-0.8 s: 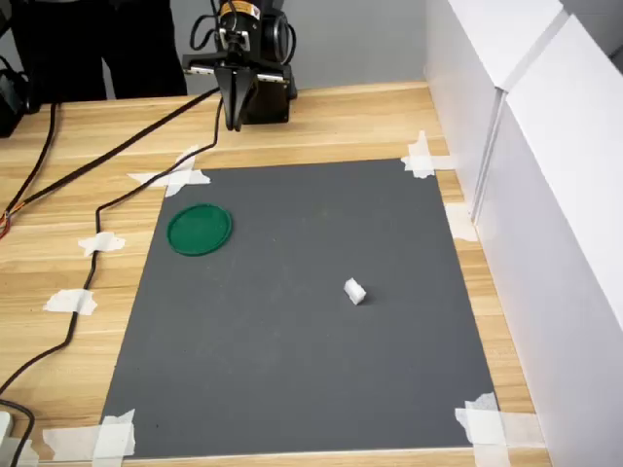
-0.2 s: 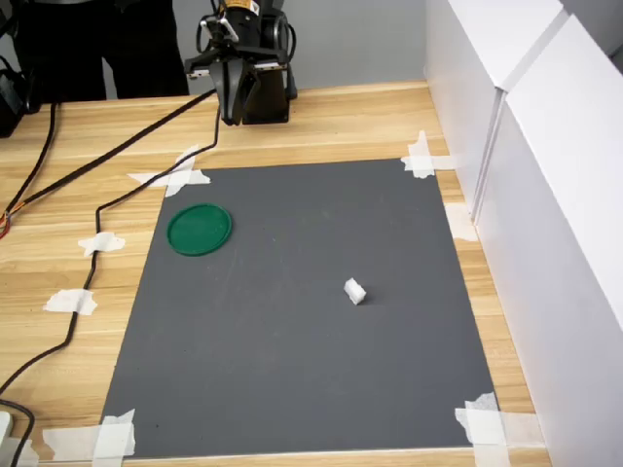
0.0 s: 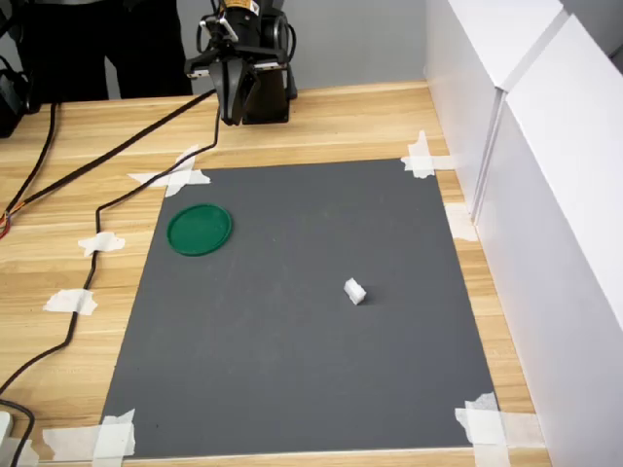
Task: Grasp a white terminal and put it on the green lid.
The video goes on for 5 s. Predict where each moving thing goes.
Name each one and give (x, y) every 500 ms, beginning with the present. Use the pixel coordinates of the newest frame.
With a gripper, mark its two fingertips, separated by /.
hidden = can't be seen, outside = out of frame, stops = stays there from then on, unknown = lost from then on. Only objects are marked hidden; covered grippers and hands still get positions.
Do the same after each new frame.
white terminal block: (355, 291) (355, 291) (355, 291) (355, 291) (355, 291) (355, 291) (355, 291) (355, 291) hidden hidden (190, 183)
gripper: (233, 124)/(231, 124) (222, 101)/(220, 101) (201, 86)/(199, 86) (206, 125)/(204, 125) (249, 162)/(235, 166) (370, 196)/(309, 224) (382, 271)/(323, 296) (384, 281)/(328, 306) (362, 296)/(353, 300) (309, 239)/(300, 242) (188, 189)/(180, 189)

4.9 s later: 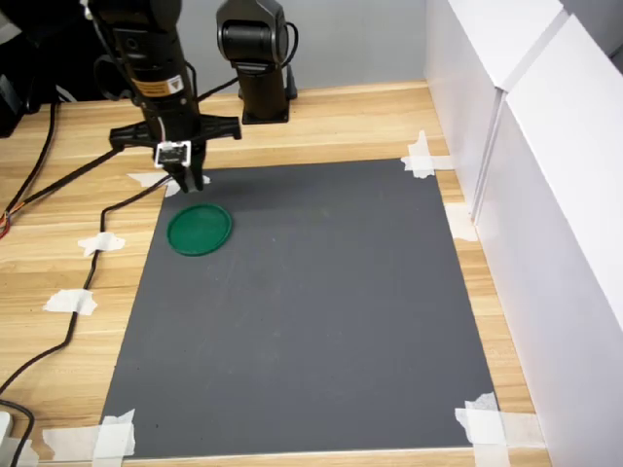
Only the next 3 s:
white terminal block: (190, 179) (191, 197) (192, 215) (193, 222) stops
gripper: (200, 187)/(192, 188) (196, 212)/(188, 213) (208, 219)/(182, 225) (202, 195)/(152, 201) (182, 67)/(181, 67) (230, 119)/(230, 119) (233, 112)/(233, 112)

